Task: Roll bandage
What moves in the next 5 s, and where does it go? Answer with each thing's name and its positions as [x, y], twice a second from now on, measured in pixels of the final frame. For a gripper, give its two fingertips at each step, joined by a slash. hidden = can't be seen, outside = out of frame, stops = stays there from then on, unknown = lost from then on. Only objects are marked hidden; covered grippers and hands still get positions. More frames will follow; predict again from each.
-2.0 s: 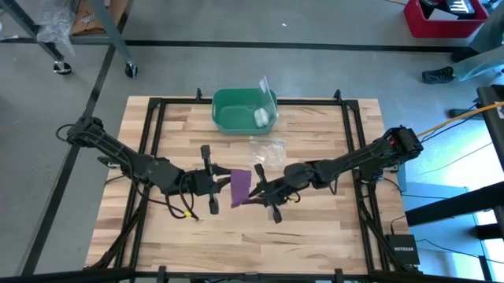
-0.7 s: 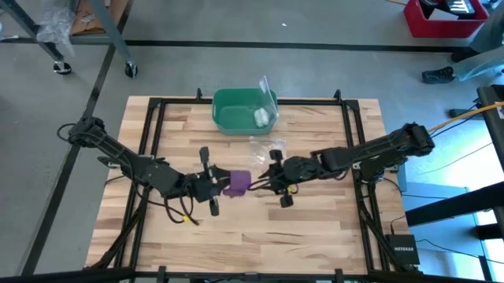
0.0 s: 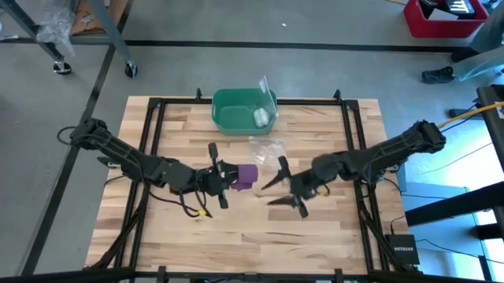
robot's left gripper: [249, 167]/[249, 168] [249, 166]/[249, 167] [249, 166]/[249, 167] [247, 180]/[247, 181] [243, 184]/[243, 185] [247, 173]/[247, 174] [247, 172]/[247, 172] [249, 175]/[249, 176] [246, 158]/[246, 159] stops
robot's right gripper: [267, 205]/[262, 191] [251, 196]/[250, 189] [246, 186]/[246, 184] [254, 176]/[254, 176] [258, 157]/[262, 147] [260, 190]/[258, 173] [263, 201]/[258, 185] [257, 201]/[253, 188] [263, 183]/[261, 173] [257, 182]/[255, 168] [253, 188]/[251, 179]

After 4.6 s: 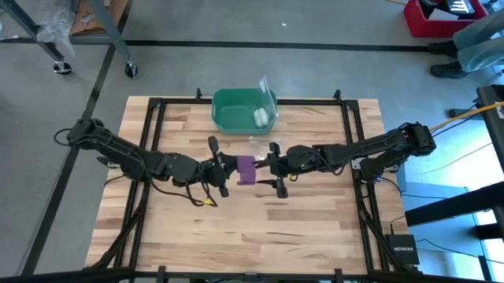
purple bandage: [246, 168] [247, 169] [247, 169] [239, 161] [232, 163] [241, 172] stops
robot's left gripper: [246, 158]/[247, 159] [247, 157]/[247, 158] [247, 158]/[248, 159] [232, 141]/[233, 142] [226, 148]/[227, 149] [241, 162]/[241, 163] [241, 164]/[241, 165] [241, 166]/[242, 167] stops
robot's right gripper: [256, 183]/[255, 169] [253, 188]/[251, 179] [248, 186]/[247, 184] [248, 198]/[248, 197] [250, 194]/[250, 193] [248, 193]/[248, 191] [249, 197]/[247, 184] [250, 190]/[248, 179] [250, 190]/[248, 181] [242, 197]/[239, 185] [241, 194]/[240, 189]

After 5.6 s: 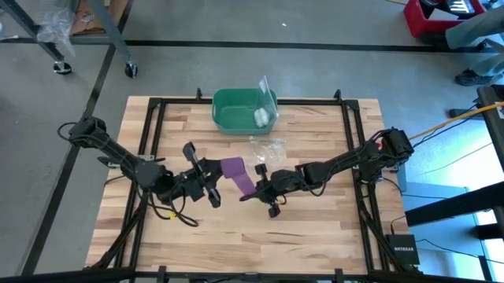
purple bandage: [237, 173] [242, 179] [247, 185] [252, 197] [257, 208] [258, 209] [259, 206] [260, 203] [257, 203] [253, 203] [250, 204]
robot's left gripper: [233, 162]/[233, 163] [236, 165]/[236, 166] [247, 176]/[247, 177] [255, 188]/[255, 188] [261, 206]/[260, 206] [257, 201]/[256, 208] [259, 198]/[259, 204] [260, 197]/[260, 202] [260, 198]/[260, 204] [258, 199]/[257, 204] [252, 199]/[252, 204]
robot's right gripper: [247, 197]/[247, 196] [267, 193]/[264, 178] [280, 197]/[277, 180] [281, 212]/[280, 194] [276, 225]/[275, 208] [275, 226]/[274, 209] [264, 217]/[265, 199] [257, 210]/[259, 193] [254, 205]/[257, 188] [258, 205]/[261, 189] [260, 205]/[262, 189]

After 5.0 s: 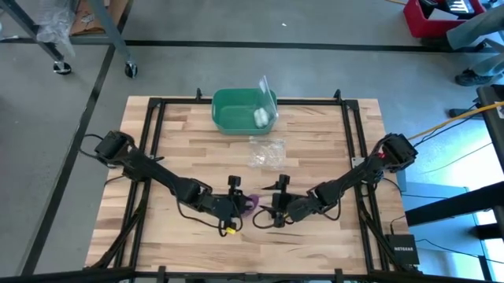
robot's left gripper: [252, 199]/[252, 204] [240, 194]/[240, 199] [233, 196]/[233, 201] [231, 199]/[231, 204] [229, 199]/[229, 204] [228, 199]/[228, 202] [230, 199]/[230, 199] [223, 179]/[223, 179] [232, 198]/[233, 202] [232, 204]/[233, 210] [233, 208]/[233, 208]
robot's right gripper: [260, 205]/[262, 189] [254, 203]/[256, 187] [252, 206]/[253, 190] [246, 209]/[245, 193] [235, 218]/[232, 206] [239, 211]/[238, 203] [241, 209]/[241, 208] [244, 216]/[244, 216] stops

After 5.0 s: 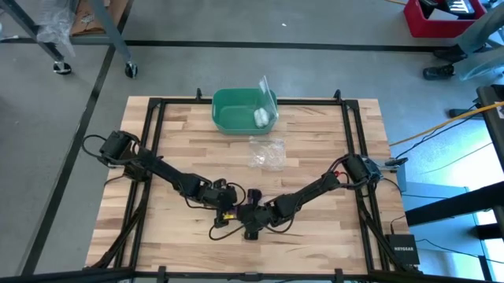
purple bandage: [247, 204] [247, 208] [247, 209] [247, 209] [247, 210] [247, 210] [247, 211] stops
robot's left gripper: [233, 208]/[233, 208] [218, 188]/[218, 188] [236, 209]/[236, 214] [234, 210]/[234, 216] [235, 209]/[235, 214] [235, 209]/[235, 212] [235, 203]/[235, 203] [227, 188]/[227, 188] [233, 213]/[233, 219] [237, 215]/[236, 222] [236, 216]/[235, 223]
robot's right gripper: [240, 216]/[241, 215] [243, 224]/[243, 224] stops

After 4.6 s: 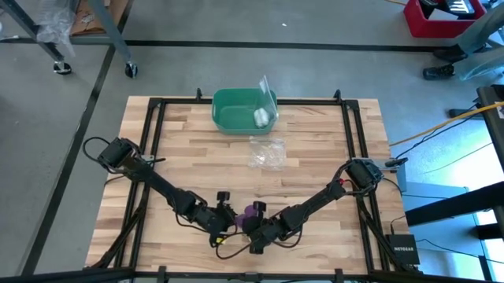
robot's left gripper: [237, 214]/[236, 221] [236, 215]/[234, 222] [236, 211]/[234, 217] [236, 210]/[235, 213] [237, 212]/[237, 212] [230, 186]/[230, 186] [234, 215]/[233, 218] [231, 220]/[230, 226] [231, 221]/[231, 226] [234, 223]/[234, 229] [234, 218]/[234, 219]

